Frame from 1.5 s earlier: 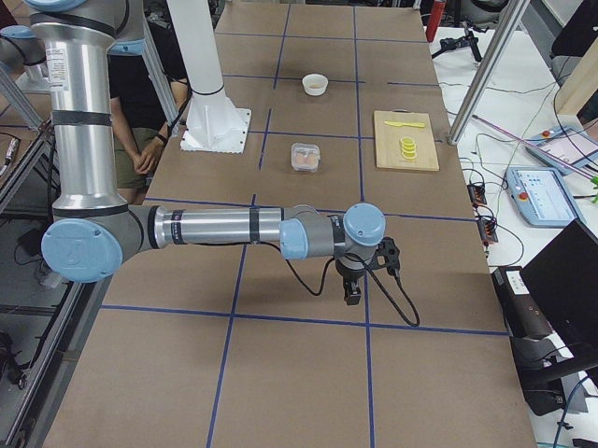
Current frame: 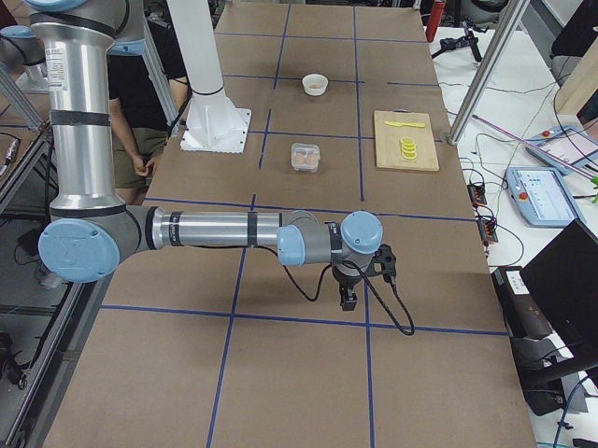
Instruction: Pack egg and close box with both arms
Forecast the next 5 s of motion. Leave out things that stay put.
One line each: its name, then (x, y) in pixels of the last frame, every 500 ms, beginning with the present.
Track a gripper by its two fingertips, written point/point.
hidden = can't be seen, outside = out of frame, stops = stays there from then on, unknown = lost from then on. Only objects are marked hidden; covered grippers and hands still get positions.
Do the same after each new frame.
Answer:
robot's left gripper: outside outside outside/(331, 4) (329, 22)/(324, 25) (323, 40)/(322, 42) (320, 64)/(321, 68) (316, 77)/(318, 82) (311, 81)/(313, 87) (311, 82)/(313, 89) stops
robot's right gripper: (339, 272)/(344, 303) (344, 266)/(350, 297) (342, 267)/(349, 298) (340, 264)/(348, 293) stops

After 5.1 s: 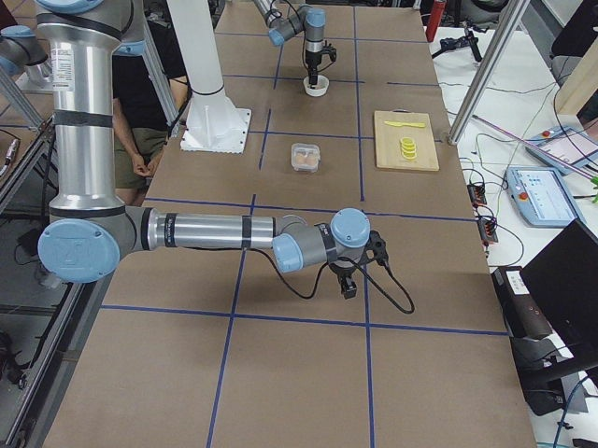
brown egg: (315, 87) (316, 83) (317, 79) (317, 76) (310, 108) (306, 128) (305, 141) (307, 145) (310, 150) stops
robot's left gripper: (309, 87)/(311, 93) (309, 89)/(310, 93) (310, 84)/(312, 88) (315, 80)/(316, 84) (306, 111)/(310, 114) (300, 133)/(304, 136) (302, 143)/(305, 146) (304, 145)/(307, 149) (304, 145)/(307, 149) (303, 141)/(308, 147) (316, 119)/(321, 124)
robot's right gripper: (334, 263)/(344, 291) (334, 263)/(344, 291) (335, 262)/(345, 291) (335, 261)/(345, 289) (335, 261)/(346, 289) (335, 260)/(346, 288) (335, 260)/(346, 288) (335, 260)/(345, 288) (335, 260)/(346, 288) (335, 260)/(346, 287) (339, 238)/(346, 264)

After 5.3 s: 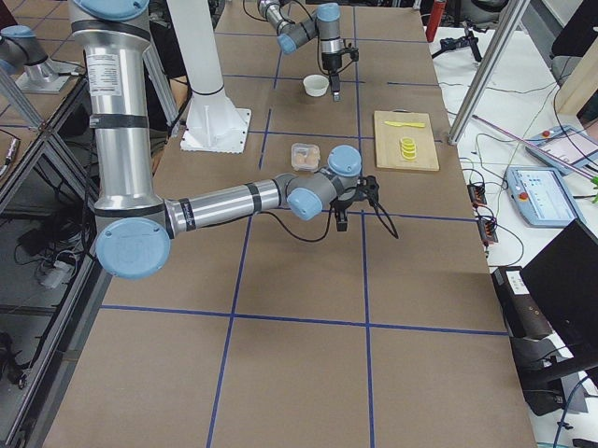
robot's left gripper: (332, 98)/(334, 105) (353, 74)/(353, 81) (358, 64)/(358, 71) (358, 48)/(355, 56) (353, 18)/(347, 27) outside/(338, 0) outside outside outside stops
robot's right gripper: (337, 206)/(340, 230) (313, 151)/(310, 172) (306, 106)/(302, 125) (317, 91)/(313, 112) (341, 115)/(336, 138) (347, 200)/(350, 227) (321, 256)/(327, 286) (319, 257)/(325, 288) (320, 255)/(326, 286) (321, 245)/(327, 276) (322, 241)/(328, 271)

